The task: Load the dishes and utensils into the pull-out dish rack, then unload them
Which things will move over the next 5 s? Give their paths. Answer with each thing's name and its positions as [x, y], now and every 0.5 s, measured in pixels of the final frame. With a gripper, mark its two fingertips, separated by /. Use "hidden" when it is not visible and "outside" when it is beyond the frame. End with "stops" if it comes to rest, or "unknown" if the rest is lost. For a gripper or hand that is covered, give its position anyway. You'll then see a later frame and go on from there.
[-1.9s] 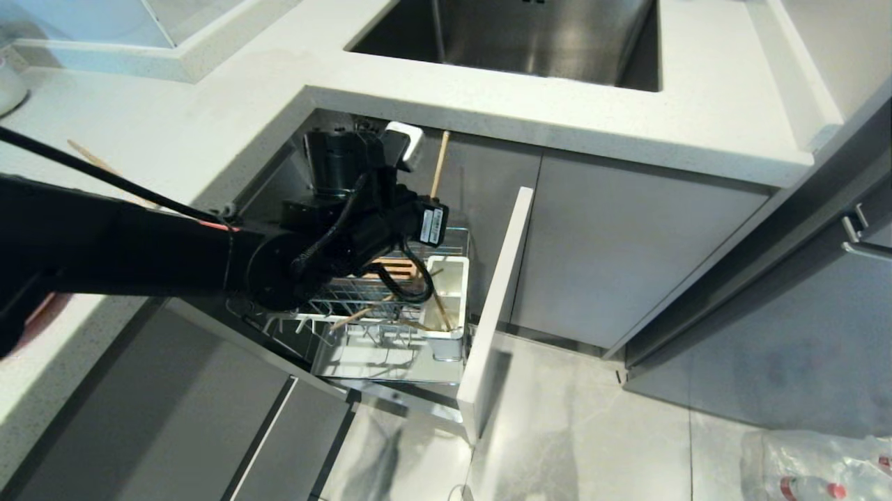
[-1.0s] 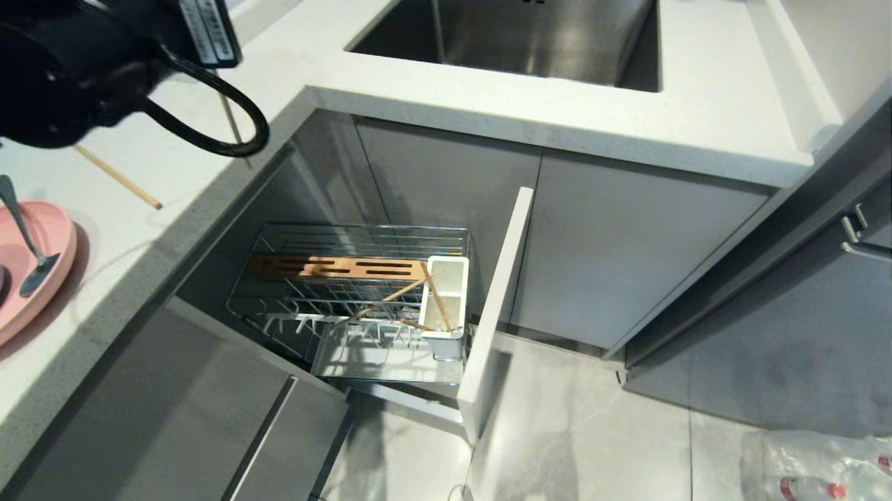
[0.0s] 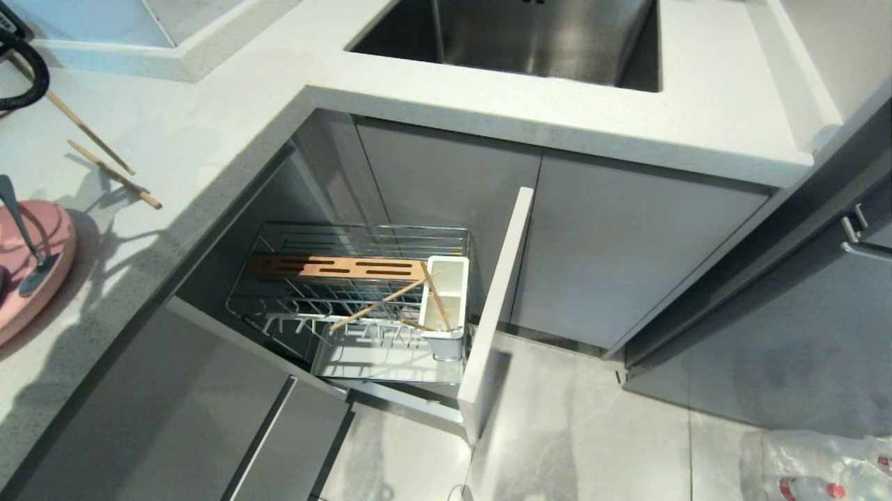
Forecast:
wooden chopstick: [75, 120] [118, 137] [140, 146] [136, 147] [135, 147] [137, 146] [137, 146] hidden hidden [137, 146] [137, 146]
robot's left gripper: outside/[1, 42] [50, 82]/[52, 80] [104, 110]/[106, 108] [102, 128]/[109, 119] [71, 136]/[101, 93] outside outside [415, 133]/[416, 132] [524, 273]/[526, 272] [526, 312]/[528, 311] [502, 300]/[503, 300]

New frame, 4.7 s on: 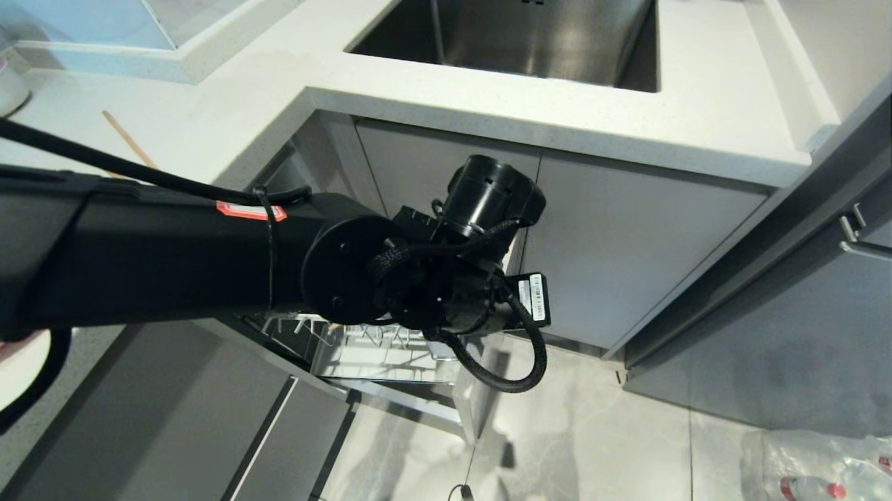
pull-out dish rack drawer: [381, 313] [365, 309] [349, 305] [339, 302] [324, 296] [311, 290] [298, 281] [285, 273] [278, 269] stops
robot's left gripper: [515, 306]/[516, 306] [495, 297]/[497, 297] [469, 283]/[470, 284] [449, 277]/[451, 277] [417, 279]/[418, 279] [374, 260]/[375, 260] [317, 237]/[319, 237] [273, 227]/[275, 227] [295, 228]/[296, 228] [330, 213]/[332, 213] [62, 114]/[65, 114]

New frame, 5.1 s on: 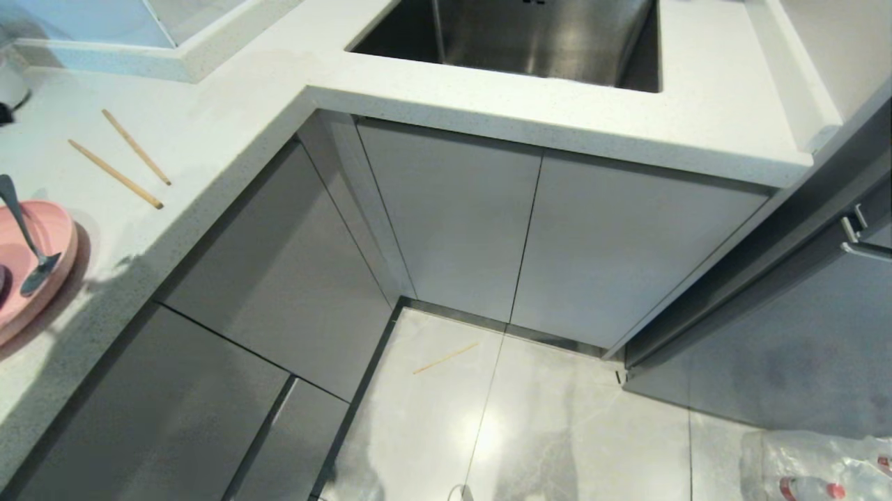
wooden chopstick: [137, 146] [138, 147] [138, 147] [138, 147] [138, 147] [161, 161] [192, 180] [224, 203] [249, 226] [270, 248] [283, 263]
pull-out dish rack drawer: [277, 269] [277, 269] [277, 269] [277, 269] [277, 269] [290, 281] [306, 298] [323, 319] [332, 341] [341, 362] [349, 379]
robot's left gripper: [1, 111]/[4, 110] outside outside outside stops

